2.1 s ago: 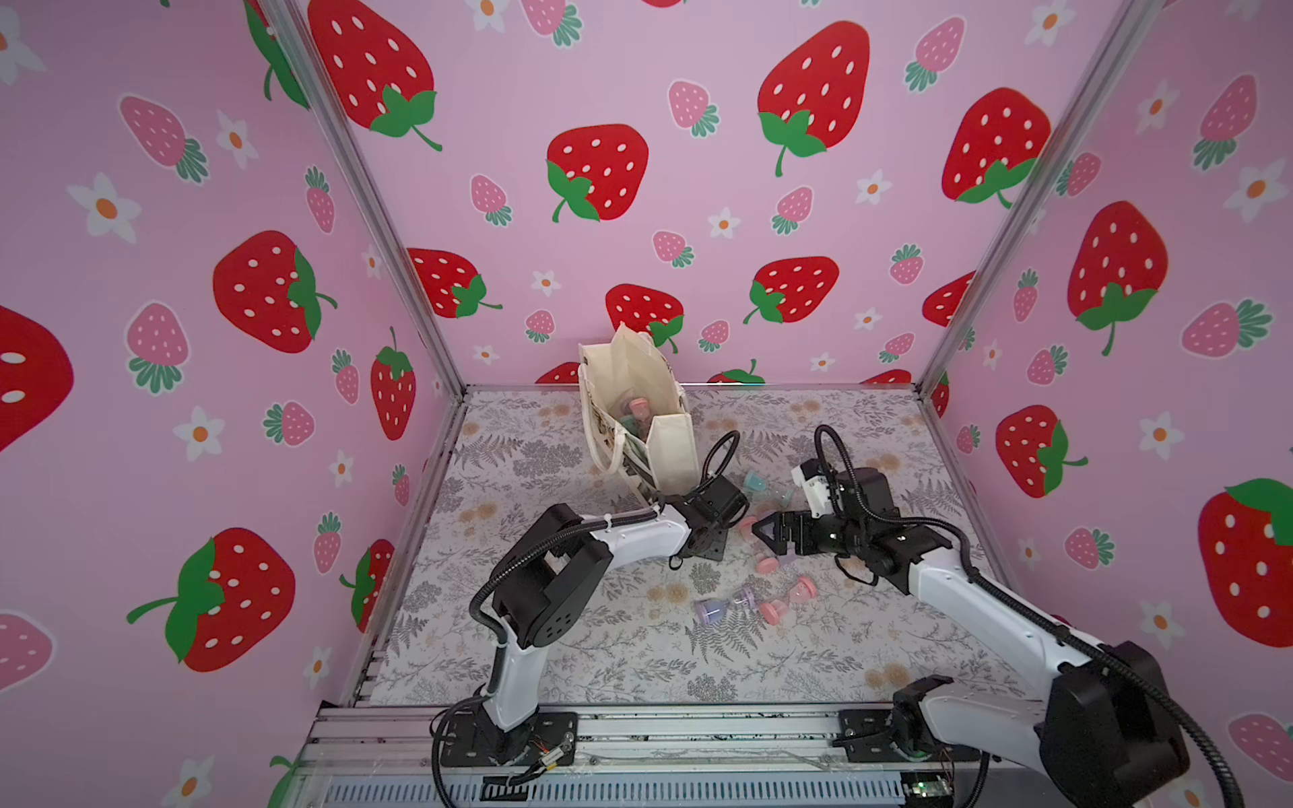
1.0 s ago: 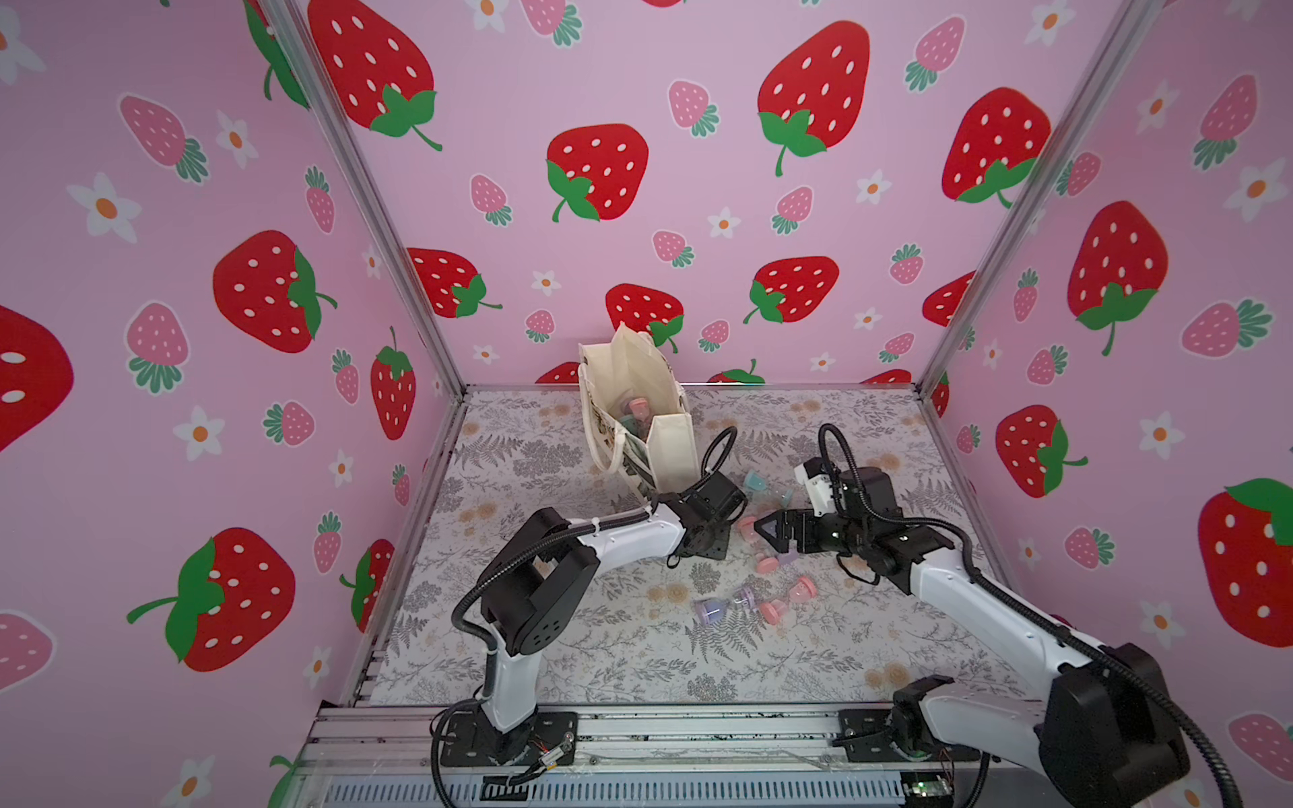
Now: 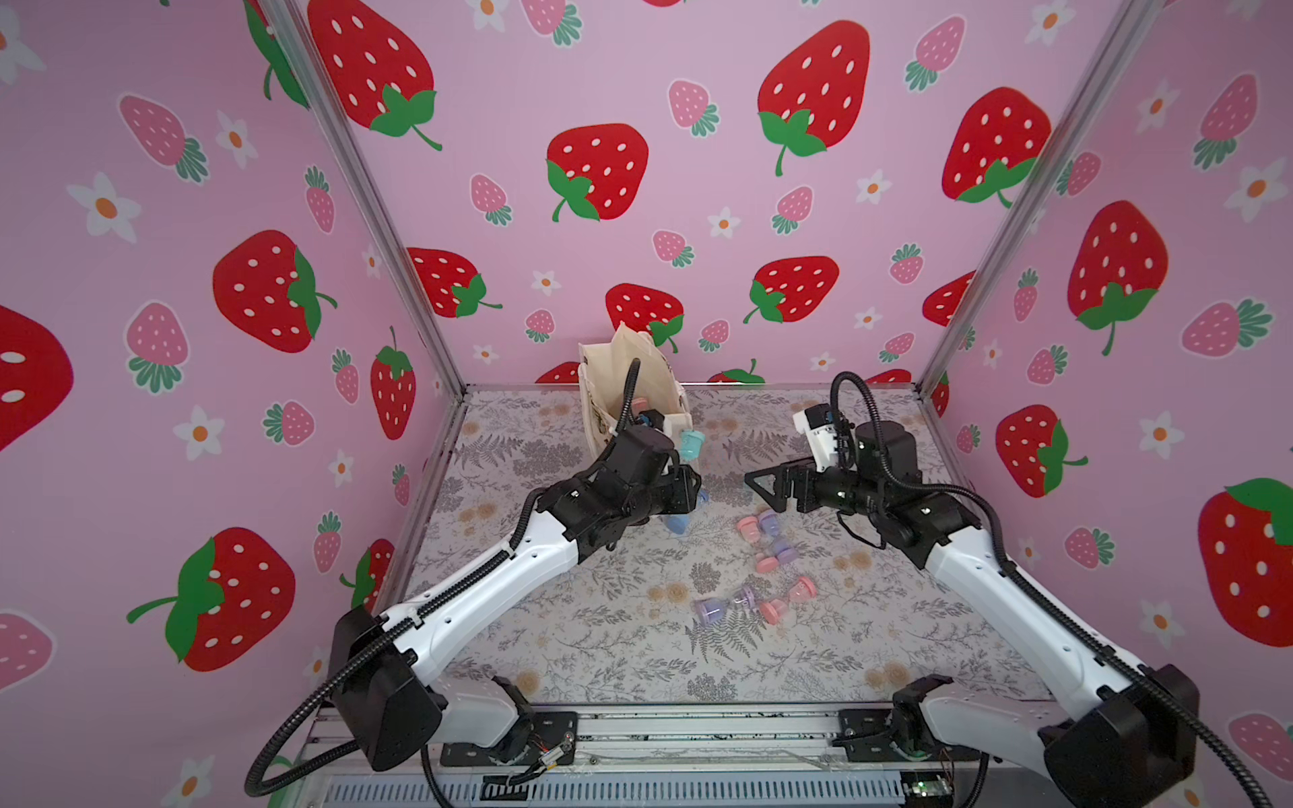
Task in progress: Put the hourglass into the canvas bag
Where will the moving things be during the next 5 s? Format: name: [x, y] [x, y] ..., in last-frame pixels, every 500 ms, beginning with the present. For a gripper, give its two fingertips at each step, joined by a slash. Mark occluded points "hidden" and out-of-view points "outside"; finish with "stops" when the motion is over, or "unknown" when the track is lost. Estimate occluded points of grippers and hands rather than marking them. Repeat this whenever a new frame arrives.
teal hourglass: [687, 454] [642, 390] hidden hidden hidden hidden hidden [651, 412] stops
robot's left gripper: [677, 481]/[699, 479] [637, 421]/[660, 416] [628, 397]/[649, 390] [631, 408]/[651, 404] [630, 417]/[654, 414] [629, 389]/[660, 385] [621, 426]/[655, 425] [630, 503]/[661, 510] [660, 520]/[689, 530] stops
robot's right gripper: [745, 479]/[776, 473] [716, 460]/[746, 450] [708, 445]/[739, 434] [707, 446]/[737, 435] [706, 447]/[737, 437] [713, 445]/[745, 435] [729, 480]/[763, 472] [734, 516]/[769, 510] stops

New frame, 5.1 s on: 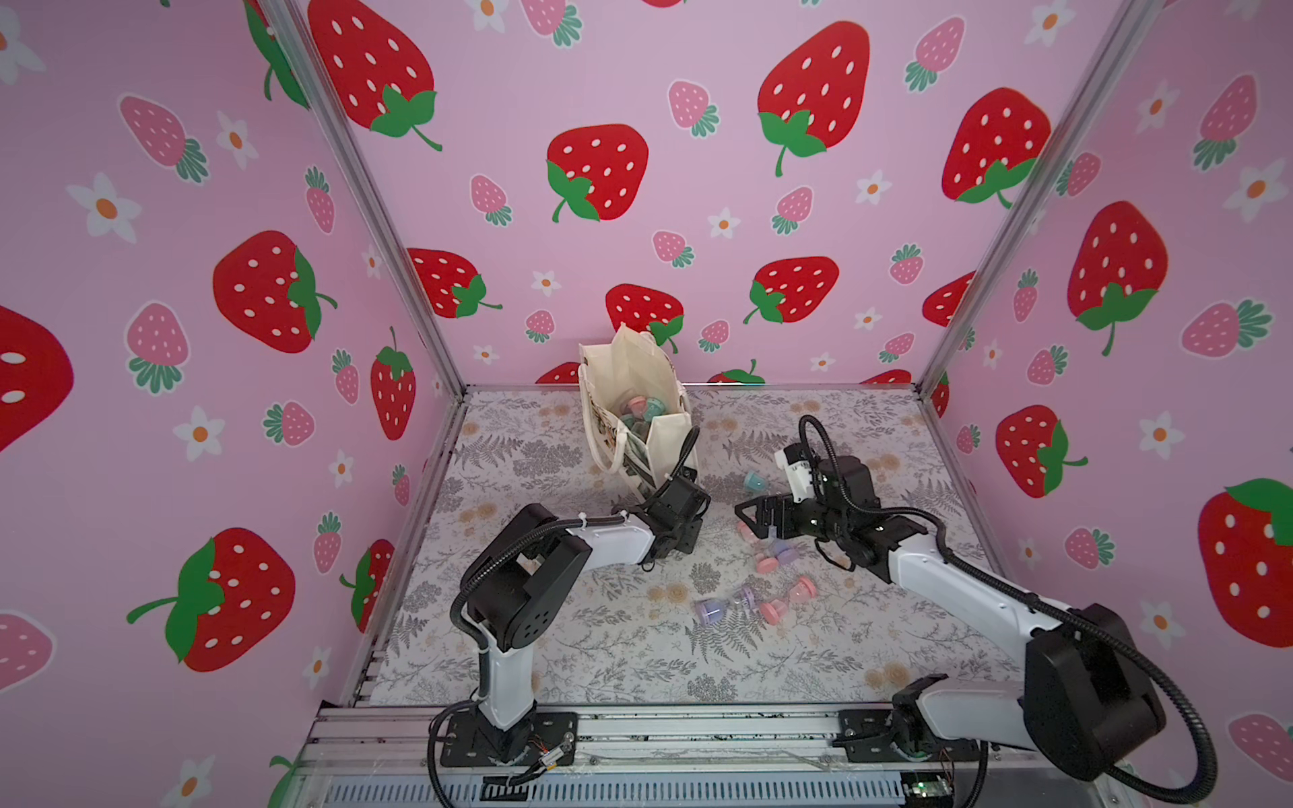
blue hourglass: hidden hidden hidden hidden [681, 492] [663, 440] [644, 398] hidden hidden hidden hidden
robot's left gripper: [667, 518]/[691, 527] [676, 522]/[695, 530] [681, 513]/[698, 520] [676, 515]/[694, 521] [665, 510]/[684, 515] [648, 455]/[669, 459] [626, 411]/[647, 410] [621, 387]/[640, 385] [634, 404]/[651, 404] [632, 407]/[653, 407] [629, 396]/[658, 395]
robot's right gripper: [737, 509]/[770, 506] [739, 508]/[771, 505] [740, 505]/[772, 503] [741, 501]/[773, 498] [739, 487]/[768, 483] [730, 463]/[756, 460] [711, 444]/[736, 441] stops

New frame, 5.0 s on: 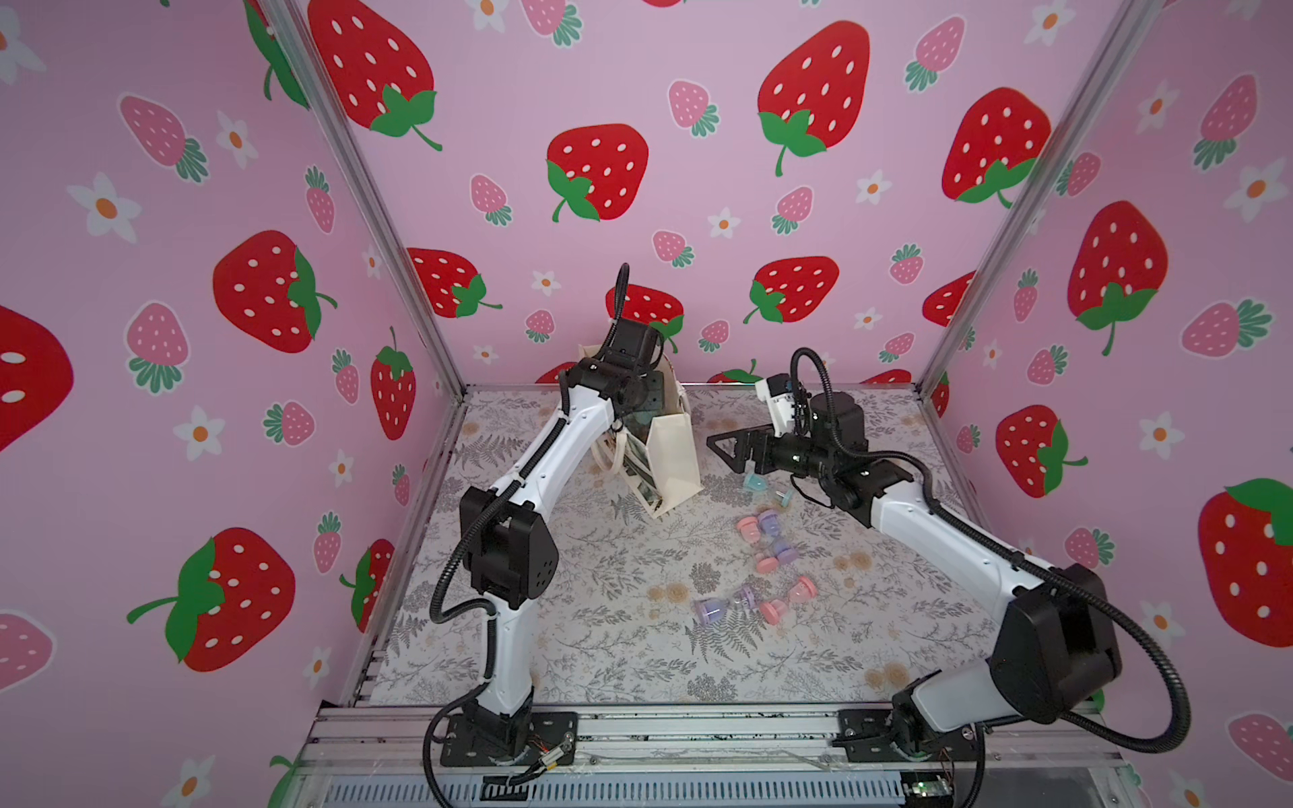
purple hourglass: [727, 604] [727, 604] [727, 604] [727, 604] [727, 604] [727, 604] [728, 603] [732, 598] [732, 586] [728, 566] [708, 522]
robot's left gripper: [629, 394]/[657, 393] [619, 388]/[652, 386] [631, 435]/[667, 440] [678, 522]/[708, 539] [697, 581]/[723, 605] [701, 598]/[726, 624] [699, 603]/[721, 625] [702, 605]/[719, 622] [708, 596]/[724, 612] [705, 580]/[723, 595] [687, 543]/[707, 554]
robot's right gripper: [708, 442]/[735, 439] [720, 456]/[750, 453] [742, 495]/[774, 494] [754, 525]/[789, 525] [761, 551]/[796, 551] [764, 561]/[798, 561] [764, 561]/[799, 561] [764, 561]/[799, 561] [765, 560]/[801, 560] [768, 553]/[803, 551] [765, 528]/[798, 525]

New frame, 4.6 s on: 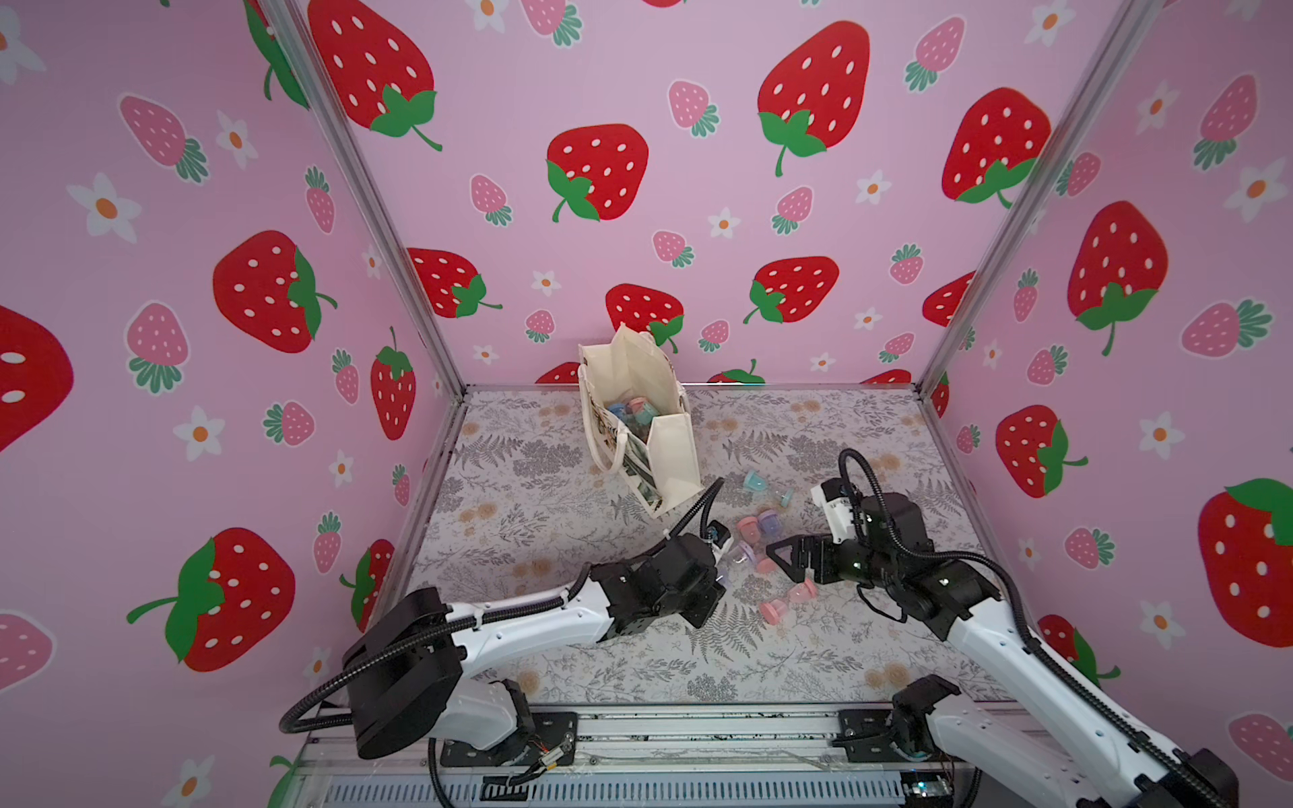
purple hourglass: [727, 564] [705, 515] [671, 442] [651, 398] hidden hidden hidden hidden hidden hidden [636, 418]
robot's left gripper: [704, 575]/[722, 589] [684, 533]/[704, 543] [653, 467]/[676, 471] [629, 414]/[652, 413] [627, 403]/[648, 401] [629, 394]/[649, 393] [628, 396]/[649, 394] [622, 399]/[649, 398] [625, 400]/[661, 400] [676, 461]/[716, 466] [725, 532]/[764, 537]
robot's right gripper: [768, 549]/[803, 548] [763, 522]/[796, 519] [745, 486]/[775, 481] [731, 463]/[759, 459] [726, 453]/[753, 448] [723, 453]/[751, 449] [723, 452]/[750, 448] [723, 451]/[751, 447] [746, 459]/[775, 456] [779, 489]/[814, 494] [792, 527]/[831, 536]

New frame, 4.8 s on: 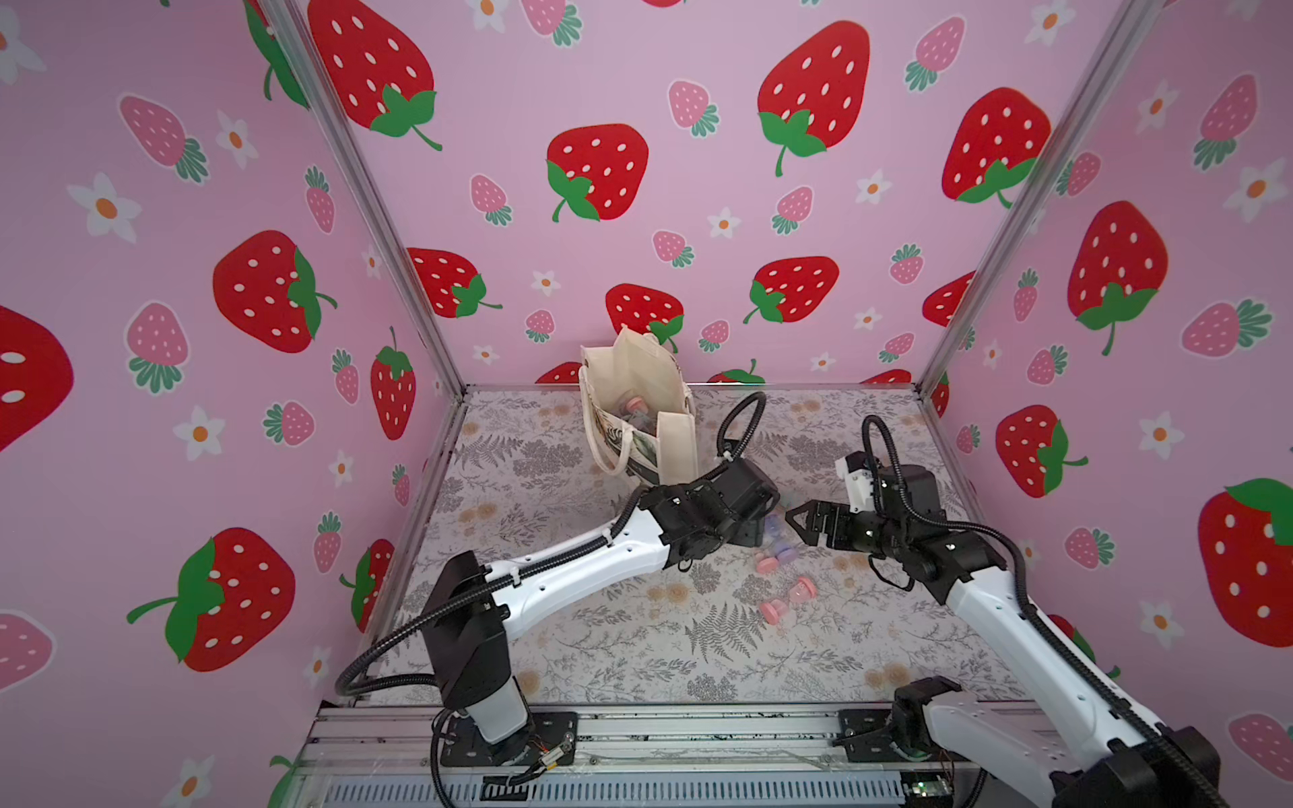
pink hourglass: [758, 545] hidden hidden hidden hidden hidden hidden hidden [697, 450] hidden hidden
robot's left gripper: [717, 509]/[757, 515] [734, 554]/[772, 559] [742, 557]/[780, 562] [737, 560]/[767, 565] [738, 564]/[764, 567] [740, 563]/[761, 566] [728, 555]/[749, 556] [718, 518]/[740, 520] [682, 473]/[704, 474] [646, 410]/[669, 407] [636, 387]/[656, 383]
robot's right gripper: [787, 517]/[825, 525] [797, 537]/[837, 547] [801, 537]/[841, 550] [799, 535]/[837, 549] [800, 537]/[837, 552] [799, 536]/[835, 551] [799, 535]/[836, 549] [783, 523]/[818, 531] [759, 503]/[794, 505] [742, 467]/[775, 466] [736, 455]/[768, 453]

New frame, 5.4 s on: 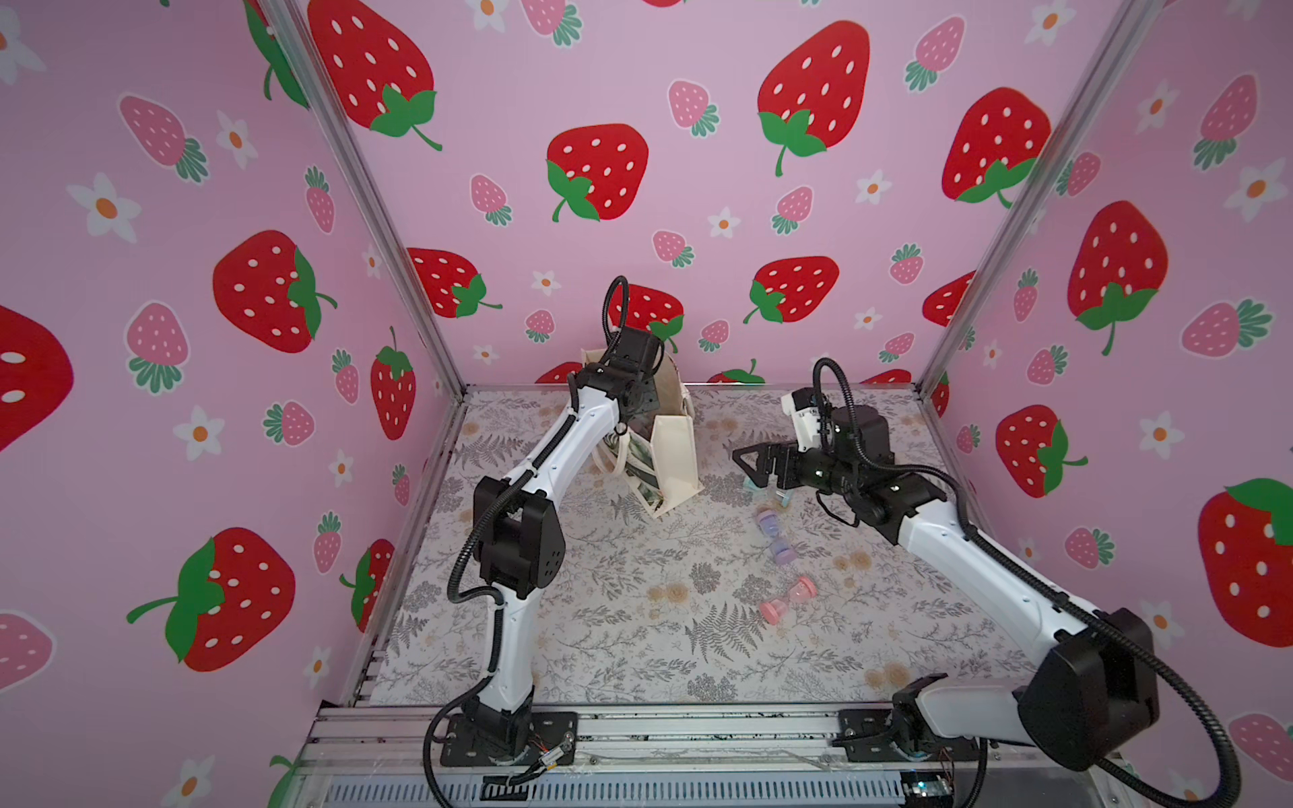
robot's left gripper: [624, 402]/[643, 397] [624, 410]/[646, 406] [617, 404]/[645, 398] [615, 405]/[651, 399] [634, 456]/[677, 457] [676, 503]/[727, 522] [678, 523]/[728, 543] [675, 523]/[726, 541] [674, 523]/[724, 541] [671, 520]/[722, 538] [644, 506]/[697, 521]
robot's right gripper: [734, 456]/[767, 454] [733, 456]/[766, 454] [735, 454]/[769, 453] [750, 466]/[788, 466] [772, 520]/[815, 523] [769, 547]/[813, 549] [769, 563]/[805, 562] [768, 559]/[793, 556] [770, 559]/[790, 557] [769, 551]/[788, 549] [766, 511]/[786, 509]

